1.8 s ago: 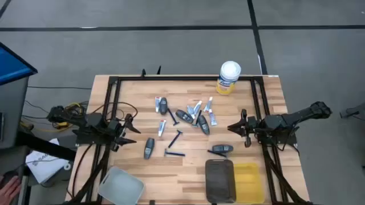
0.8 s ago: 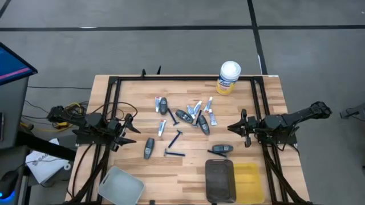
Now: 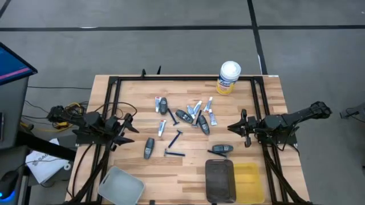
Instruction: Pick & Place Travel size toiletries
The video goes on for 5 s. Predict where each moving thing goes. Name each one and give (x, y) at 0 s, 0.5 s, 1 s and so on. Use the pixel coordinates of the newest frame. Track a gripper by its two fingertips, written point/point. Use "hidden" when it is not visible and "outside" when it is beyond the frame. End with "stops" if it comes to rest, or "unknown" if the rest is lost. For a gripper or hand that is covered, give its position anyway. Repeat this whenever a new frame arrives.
robot's left gripper: (139, 133)/(135, 141) (122, 115)/(114, 121) (116, 99)/(108, 104) (117, 91)/(111, 95) (155, 120)/(158, 124) (150, 130)/(156, 134) (147, 138)/(154, 141) (146, 139)/(156, 144) (144, 139)/(154, 144) (146, 141)/(156, 146) (146, 143)/(154, 147)

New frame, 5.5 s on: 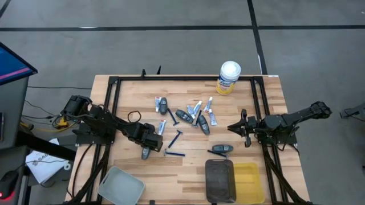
dark gray body wash bottle: (147, 149) (147, 149) (128, 171) (124, 181) (123, 187) (127, 189) stops
robot's left gripper: (147, 143)/(153, 146) (148, 143)/(155, 145) (133, 164)/(137, 168) (124, 179)/(128, 185) (125, 178)/(129, 185) (123, 180)/(126, 188) (150, 141)/(153, 145) (160, 106)/(167, 108) (163, 106)/(170, 109) (160, 102)/(169, 104) (160, 105)/(169, 107)

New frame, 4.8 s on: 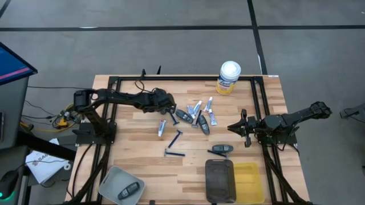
dark gray body wash bottle: (163, 106) hidden hidden hidden (166, 112) (148, 149) (126, 181) (119, 186) stops
robot's left gripper: (160, 102)/(169, 104) (161, 107)/(169, 109) (161, 107)/(168, 109) (162, 104)/(169, 105) (165, 112)/(170, 117) (143, 154)/(145, 160) (119, 181)/(121, 189) (113, 184)/(115, 193) (113, 182)/(116, 193) (128, 172)/(132, 182) (167, 122)/(168, 131)

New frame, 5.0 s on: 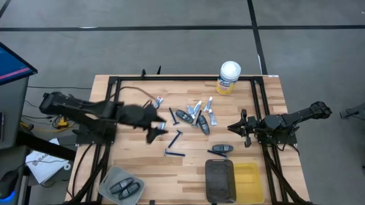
dark gray body wash bottle: (184, 116) (184, 116) (184, 116) (184, 116) (184, 116) (185, 116) (186, 114) (183, 113) (164, 125) (133, 155) (126, 170)
robot's left gripper: (167, 122)/(168, 131) (179, 105)/(182, 115) (187, 104)/(189, 115) (185, 109)/(186, 120) (183, 113)/(183, 122) (183, 114)/(183, 121) (183, 115)/(183, 122) (184, 108)/(186, 115) (160, 120)/(160, 128) (124, 157)/(123, 166) (107, 180)/(106, 190)

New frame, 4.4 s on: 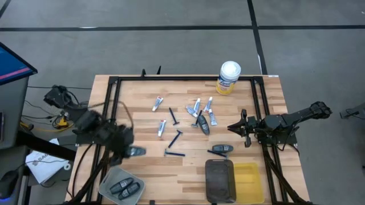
dark gray body wash bottle: (134, 151) (127, 167) (121, 182) (120, 188) (122, 187) stops
robot's left gripper: (130, 149)/(129, 158) (108, 179)/(107, 189) (105, 181)/(105, 190) (104, 175)/(105, 184) (106, 173)/(108, 184) (132, 153)/(137, 162) (139, 119)/(141, 127) (136, 117)/(137, 124) stops
robot's right gripper: (227, 129)/(227, 127) (227, 129)/(227, 127) (227, 129)/(227, 127) (227, 129)/(227, 127) (227, 129)/(227, 127) (227, 129)/(227, 127) (227, 126)/(227, 125) (228, 123)/(228, 122) (230, 112)/(230, 112) (229, 111)/(228, 110) (209, 123)/(216, 117)

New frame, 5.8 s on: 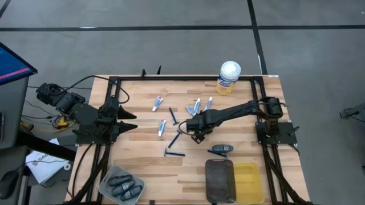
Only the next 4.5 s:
robot's left gripper: (137, 117)/(138, 126) (137, 117)/(138, 126) (137, 117)/(138, 125) (137, 117)/(138, 125) (137, 117)/(138, 125) (138, 115)/(139, 124) (146, 106)/(150, 112) (167, 106)/(171, 108) (175, 112)/(181, 116) (183, 120)/(187, 124)
robot's right gripper: (202, 134)/(209, 126) (201, 133)/(209, 126) (200, 133)/(208, 127) (201, 133)/(208, 128) (203, 133)/(208, 130) (199, 134)/(203, 130) (191, 129)/(194, 124) (186, 128)/(189, 122) stops

